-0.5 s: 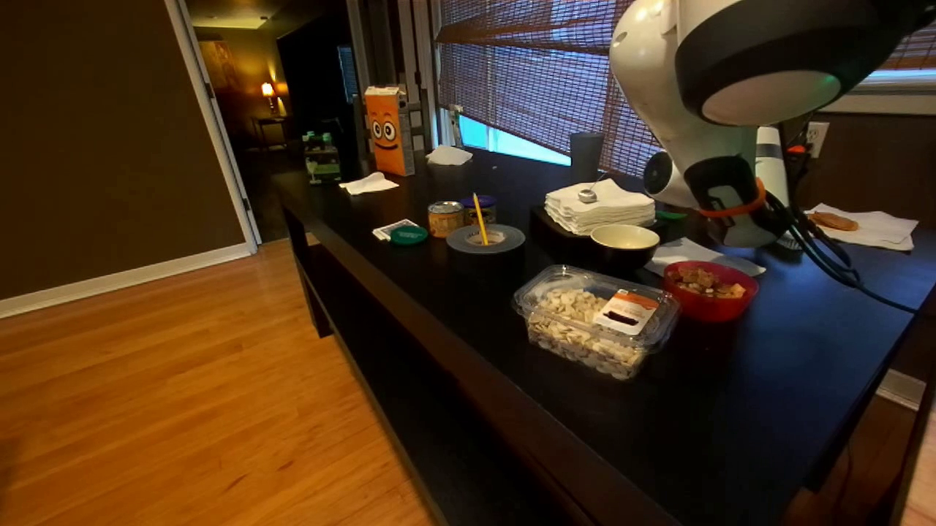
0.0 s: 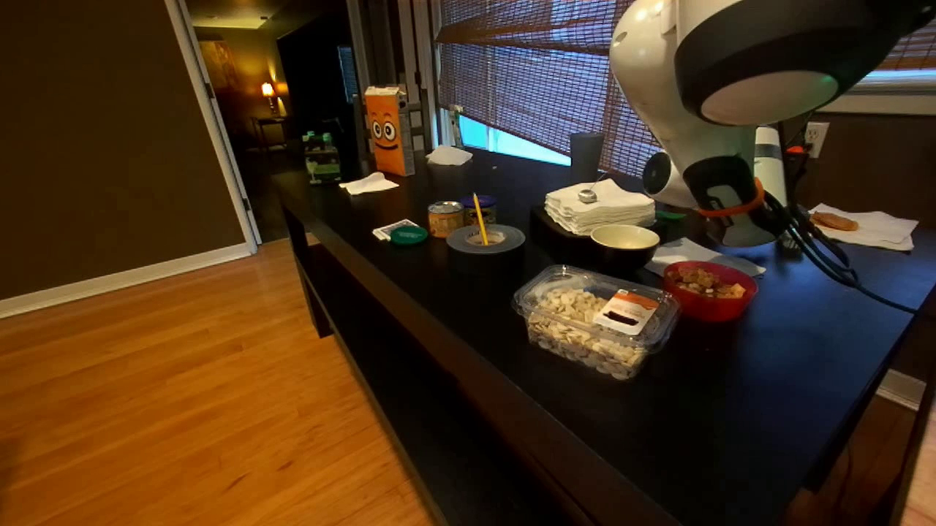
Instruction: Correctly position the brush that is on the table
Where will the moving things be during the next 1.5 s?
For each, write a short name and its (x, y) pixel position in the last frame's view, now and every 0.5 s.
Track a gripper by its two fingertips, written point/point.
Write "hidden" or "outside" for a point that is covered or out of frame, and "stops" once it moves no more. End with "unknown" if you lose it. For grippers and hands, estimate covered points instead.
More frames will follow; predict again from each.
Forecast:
gripper: (784, 194)/(774, 219) (783, 174)/(766, 217) (806, 142)/(790, 189) (850, 120)/(833, 165)

